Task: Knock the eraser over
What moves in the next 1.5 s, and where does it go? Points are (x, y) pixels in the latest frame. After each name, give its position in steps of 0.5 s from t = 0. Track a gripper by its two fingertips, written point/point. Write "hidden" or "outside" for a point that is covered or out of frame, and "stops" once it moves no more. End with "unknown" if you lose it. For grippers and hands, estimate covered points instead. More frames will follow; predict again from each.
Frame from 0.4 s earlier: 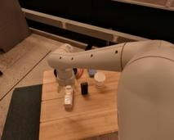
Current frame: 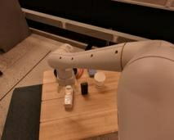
robot's right gripper: (61, 93)/(78, 91) (61, 93)/(78, 91) (62, 93)/(79, 91) (73, 92)/(88, 92)

